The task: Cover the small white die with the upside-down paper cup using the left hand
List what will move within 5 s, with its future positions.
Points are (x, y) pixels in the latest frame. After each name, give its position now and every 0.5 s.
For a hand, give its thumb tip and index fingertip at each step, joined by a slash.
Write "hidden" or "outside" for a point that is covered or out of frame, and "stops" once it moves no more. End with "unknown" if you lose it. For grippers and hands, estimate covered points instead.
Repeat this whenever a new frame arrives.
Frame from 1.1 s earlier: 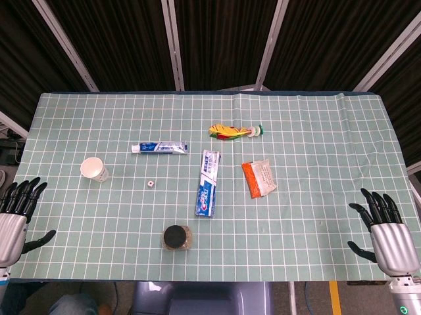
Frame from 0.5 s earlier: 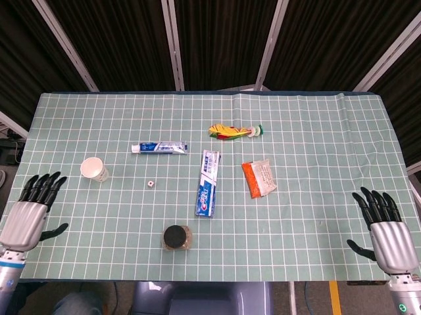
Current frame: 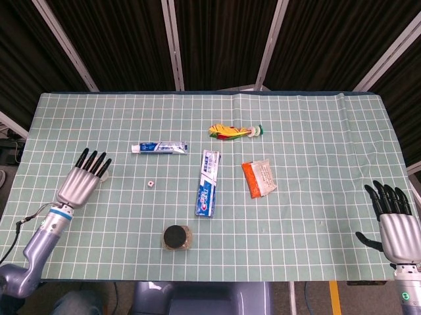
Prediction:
white paper cup: (94, 169) hidden (95, 170) (106, 177) (129, 194) (133, 195) (135, 191) (132, 193) (128, 193) (127, 193) (138, 190)
left robot hand: (101, 180)/(111, 159) (101, 179)/(112, 162) (98, 179)/(109, 163) (106, 185)/(114, 167) (127, 200)/(129, 183) (128, 204)/(137, 179) (124, 203)/(143, 167) (136, 202)/(153, 181) (136, 202)/(151, 192) (135, 203)/(148, 189) (145, 201)/(147, 181)

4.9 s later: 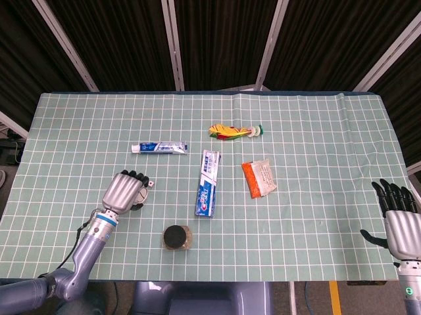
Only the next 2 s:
white paper cup: (136, 193) (150, 180) stops
left robot hand: (142, 205)/(146, 184) (155, 186)/(150, 168) (152, 182)/(146, 162) (153, 185)/(141, 149) (137, 183)/(125, 138)

